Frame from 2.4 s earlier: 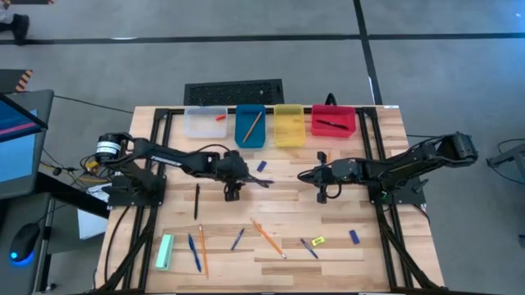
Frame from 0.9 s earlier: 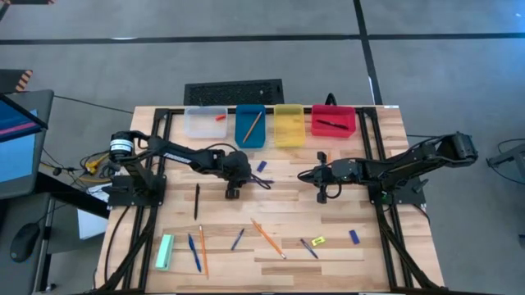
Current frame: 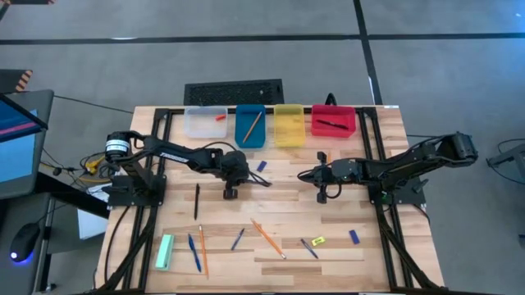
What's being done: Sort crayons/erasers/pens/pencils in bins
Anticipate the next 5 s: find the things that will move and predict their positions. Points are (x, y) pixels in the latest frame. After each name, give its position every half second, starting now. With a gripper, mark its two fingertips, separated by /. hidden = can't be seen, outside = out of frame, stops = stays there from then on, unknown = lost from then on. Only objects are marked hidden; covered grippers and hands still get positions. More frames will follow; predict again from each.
dark purple pen: (258, 180) (257, 181) (257, 181) (257, 178) (264, 171) (269, 160) (269, 160) (269, 159) (273, 155) (279, 148) (285, 141)
robot's left gripper: (243, 181)/(243, 182) (243, 181)/(243, 182) (244, 181)/(244, 182) (245, 181)/(245, 182) (255, 176)/(255, 177) (261, 166)/(261, 167) (262, 165)/(262, 166) (262, 165)/(262, 165) (262, 163)/(262, 166) (260, 160)/(261, 167) (252, 153)/(253, 160)
robot's right gripper: (299, 178)/(299, 178) (299, 179)/(299, 178) (300, 179)/(300, 178) (300, 179)/(300, 179) (293, 176)/(293, 176) (279, 166)/(281, 159) (274, 156)/(276, 147) (274, 154)/(275, 150) (274, 153)/(274, 151) (274, 153)/(274, 151) (279, 144)/(279, 142)

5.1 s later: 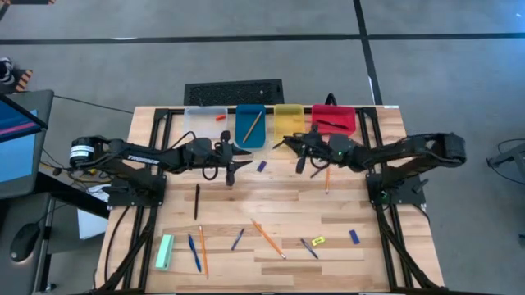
dark purple pen: (286, 140) hidden hidden hidden hidden hidden hidden hidden (334, 116) stops
robot's right gripper: (283, 140)/(284, 138) (308, 126)/(309, 124) (329, 115)/(330, 113) (328, 118)/(329, 116) (331, 120)/(331, 118) (330, 122)/(331, 117) (332, 116)/(334, 111) (304, 135)/(304, 135) (296, 163)/(296, 162) (301, 173)/(301, 173) (311, 173)/(312, 169)

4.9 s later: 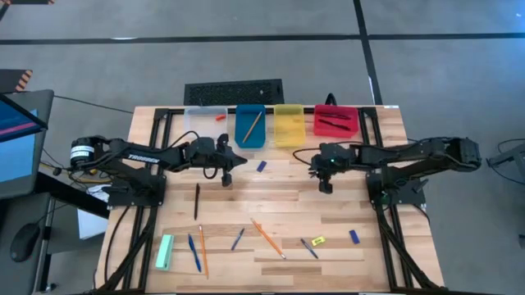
robot's right gripper: (308, 173)/(308, 170) (317, 174)/(316, 165) (318, 176)/(316, 169) (317, 174)/(316, 171) (315, 173)/(315, 170) (312, 171)/(311, 168) (318, 177)/(317, 169) (319, 177)/(318, 171) (318, 175)/(317, 170) stops

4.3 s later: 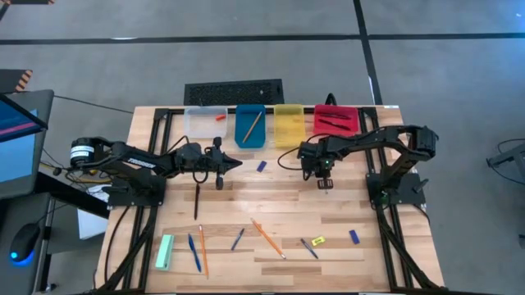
robot's right gripper: (317, 174)/(317, 170) (317, 174)/(317, 171) (315, 174)/(316, 172) (313, 175)/(314, 172) (313, 175)/(315, 168) (313, 172)/(314, 166) (311, 173)/(312, 168) (312, 171)/(312, 169) (305, 169)/(306, 168) (289, 148)/(289, 147) (287, 135)/(288, 134)

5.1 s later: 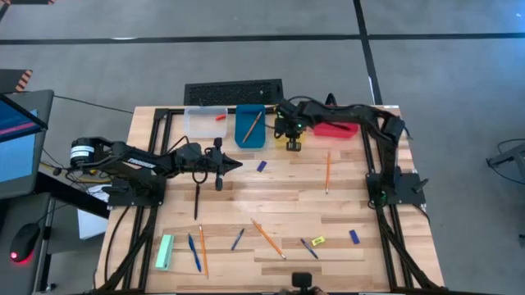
orange pencil: (268, 238) (268, 238) (268, 238) (268, 238) (268, 238) (268, 238) (268, 238) (269, 239) (267, 233) (252, 224) (245, 223)
robot's left gripper: (243, 165)/(243, 165) (243, 165)/(243, 165) (243, 164)/(243, 164) (246, 173)/(246, 173) (259, 209)/(259, 209) (265, 230)/(263, 233) (262, 226)/(259, 230) (260, 227)/(258, 231) (253, 230)/(253, 230) (240, 217)/(240, 217) (237, 211)/(237, 211)
robot's right gripper: (287, 135)/(288, 133) (288, 135)/(288, 132) (288, 127)/(288, 126) (291, 145)/(291, 145) (299, 163)/(299, 163) (298, 168)/(299, 167) (298, 169)/(298, 169) (298, 169)/(298, 169) (298, 173)/(298, 173) (298, 180)/(298, 180) (299, 181)/(299, 181)

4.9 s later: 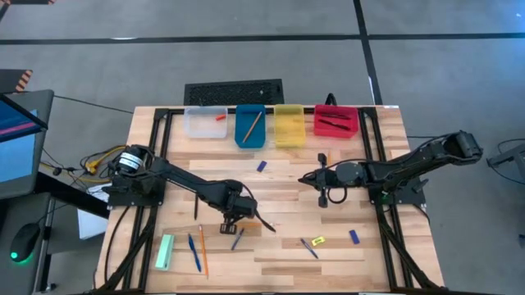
orange pencil: (244, 223) (247, 224) (249, 225) (249, 225) (249, 225) hidden hidden (267, 190) (269, 184) (270, 180) (269, 177)
robot's left gripper: (236, 212)/(236, 212) (247, 216)/(246, 220) (256, 220)/(255, 228) (257, 225)/(256, 230) (255, 224)/(255, 224) (251, 217)/(251, 217) (252, 213)/(252, 213) (265, 196)/(265, 196) (271, 179)/(271, 179) stops
robot's right gripper: (298, 181)/(298, 181) (299, 181)/(299, 181) (299, 181)/(299, 181) (299, 181)/(299, 181) (299, 181)/(299, 181) (299, 182)/(299, 181) (299, 182)/(299, 182) (292, 177)/(292, 176) (274, 184)/(274, 177) (269, 185)/(269, 174) (268, 180)/(268, 178)

